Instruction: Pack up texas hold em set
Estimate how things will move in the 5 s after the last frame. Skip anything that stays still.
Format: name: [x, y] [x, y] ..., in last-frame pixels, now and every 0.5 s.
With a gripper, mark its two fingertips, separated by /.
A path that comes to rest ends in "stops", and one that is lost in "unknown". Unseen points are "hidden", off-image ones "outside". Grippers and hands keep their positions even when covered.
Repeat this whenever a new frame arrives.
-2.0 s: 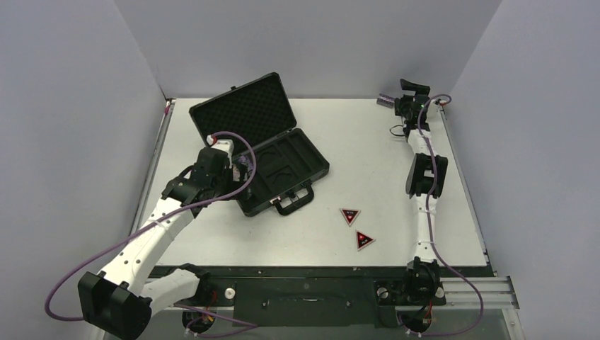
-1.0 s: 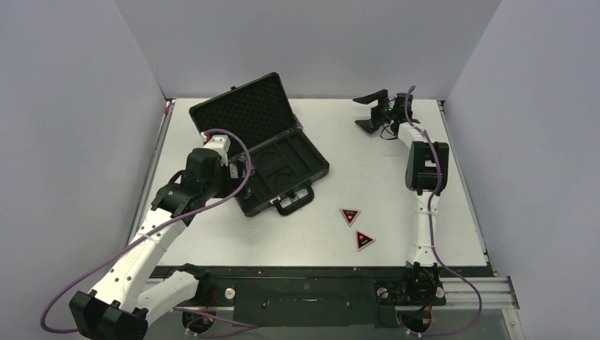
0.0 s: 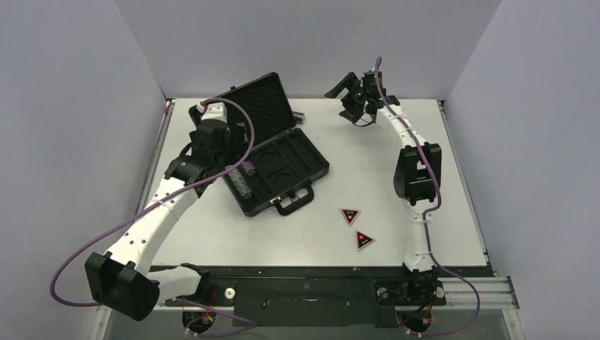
robot's left gripper: [218, 153]/[246, 148] [219, 161]/[246, 155] [218, 164]/[245, 159] [219, 165]/[246, 160] [219, 164]/[247, 163] [266, 126]/[290, 138] [297, 89]/[315, 102] [295, 103]/[309, 112] [280, 112]/[290, 120] [264, 109]/[280, 120] [296, 96]/[317, 101]
robot's right gripper: [326, 95]/[339, 111] [306, 99]/[305, 120] [309, 97]/[307, 117] [320, 108]/[332, 121] [321, 105]/[334, 116] [336, 111]/[351, 125] [368, 153]/[387, 167] [379, 167]/[399, 182] [372, 169]/[391, 184] [367, 170]/[387, 183] [368, 172]/[388, 185]

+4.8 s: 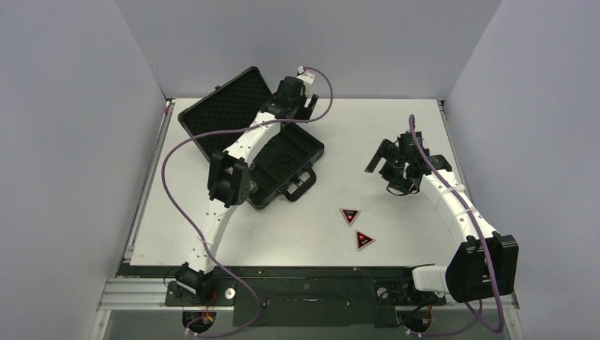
robot's left gripper: [286, 103]/[305, 111] [286, 90]/[306, 89] [277, 78]/[297, 74] [285, 101]/[302, 94] [284, 107]/[294, 93] [288, 104]/[293, 90] [288, 92]/[289, 82] [277, 91]/[279, 81] [288, 106]/[291, 97] [278, 113]/[283, 104] [274, 111]/[281, 99]
robot's right gripper: [368, 171]/[388, 184] [371, 175]/[391, 188] [372, 179]/[393, 191] [371, 185]/[393, 197] [372, 187]/[394, 199] [375, 192]/[397, 205] [385, 199]/[406, 213] [385, 205]/[406, 217] [388, 203]/[409, 216] [393, 208]/[413, 222] [392, 208]/[413, 222]

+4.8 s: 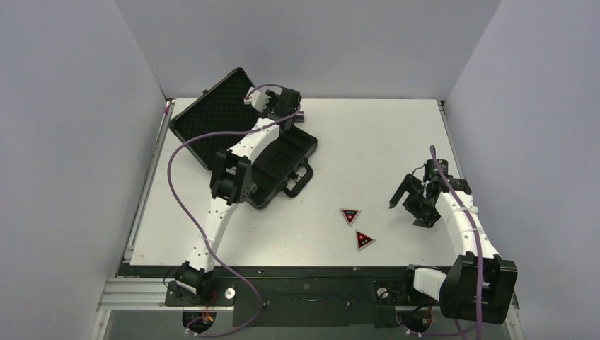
red triangular button: [350, 216] [350, 216] [350, 216] [350, 216] [350, 216] [350, 216] [350, 216] [348, 216] [339, 198] [320, 169] [297, 157]
robot's left gripper: [272, 113]/[277, 102] [276, 111]/[286, 99] [268, 95]/[284, 87] [252, 135]/[273, 135] [219, 179]/[240, 181] [204, 203]/[225, 201] [206, 204]/[227, 202] [204, 204]/[226, 202] [199, 204]/[220, 201] [206, 205]/[227, 203] [204, 205]/[226, 203]
robot's right gripper: [392, 208]/[412, 222] [393, 195]/[415, 208] [374, 199]/[399, 208] [361, 207]/[388, 212] [345, 202]/[370, 207] [338, 207]/[359, 217] [342, 209]/[357, 216] [341, 211]/[354, 216] [332, 195]/[346, 200] [313, 161]/[327, 167] [285, 145]/[298, 152]

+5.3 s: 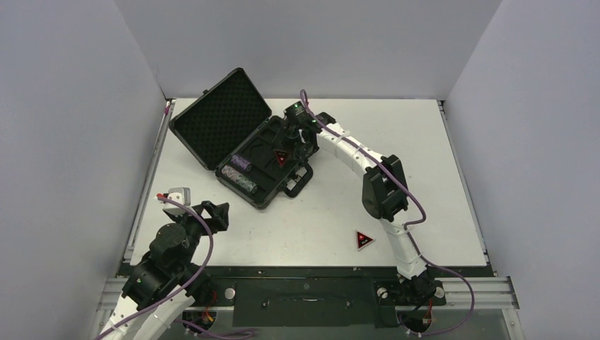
black poker case: [245, 139] [245, 139] [246, 141] [264, 146] [276, 150] stops
purple poker chip roll: [241, 162] [241, 162] [243, 163] [259, 169] [271, 172] stops
red triangular button: [281, 158] [278, 163] [281, 168] [297, 174] [309, 178] [314, 178] stops
robot's left gripper: [205, 205]/[227, 203] [207, 205]/[228, 204] [207, 205]/[228, 204] [208, 206]/[229, 204] [208, 206]/[230, 204] [209, 206]/[230, 204] [209, 205]/[230, 204] [209, 206]/[235, 205] [214, 206]/[240, 207] stops
robot's right gripper: [273, 149]/[285, 157] [271, 155]/[282, 163] [275, 159]/[286, 167] [293, 170]/[305, 177] [301, 172]/[317, 180] [309, 167]/[329, 176] [324, 164]/[346, 170] [345, 186]/[373, 193] [355, 213]/[381, 226] [358, 223]/[377, 245] [354, 227]/[369, 247]

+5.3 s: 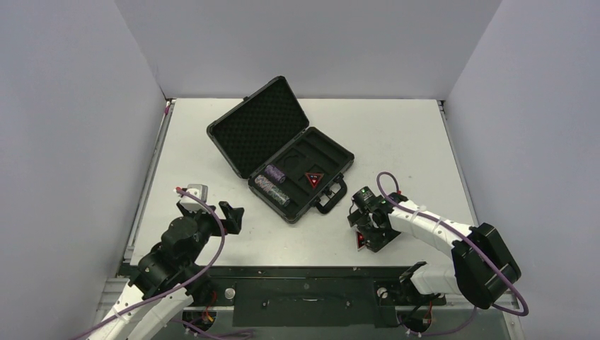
red triangular button: [364, 239] [363, 239] [363, 239] [355, 226] [339, 191] [322, 168] [305, 153] [295, 151] [287, 151] [289, 156] [292, 160]
robot's right gripper: [353, 228]/[367, 246] [354, 230]/[367, 246] [356, 234]/[366, 245] [351, 225]/[362, 236] [333, 187]/[345, 197] [314, 157]/[327, 165] [297, 147]/[310, 154] [283, 142]/[296, 150] [279, 143]/[291, 151] [283, 149]/[294, 157] [284, 154]/[295, 162]

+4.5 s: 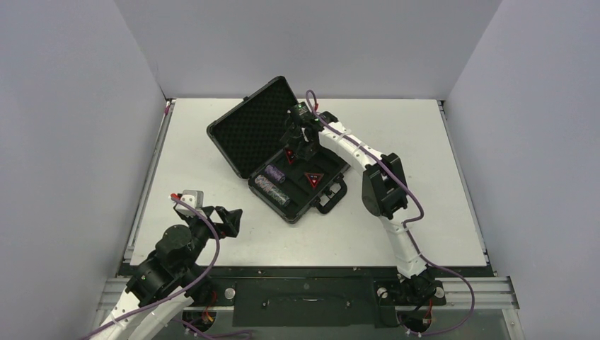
red triangular button: [290, 156] [292, 161] [292, 162] [302, 168] stops
robot's left gripper: [215, 207]/[241, 210] [214, 207]/[240, 209] [214, 207]/[240, 209] [214, 207]/[240, 209] [216, 207]/[242, 210] [217, 207]/[242, 211] [223, 209]/[248, 215] [229, 198]/[256, 203] [239, 152]/[267, 157] [226, 114]/[249, 107] [220, 91]/[229, 83]
robot's right gripper: [283, 149]/[294, 157] [284, 154]/[295, 163] [285, 154]/[296, 162] [293, 160]/[305, 168] [289, 157]/[302, 167] [291, 159]/[303, 168] [322, 157]/[342, 170] [365, 175]/[389, 194] [368, 172]/[391, 188] [358, 188]/[381, 199] [357, 196]/[379, 206]

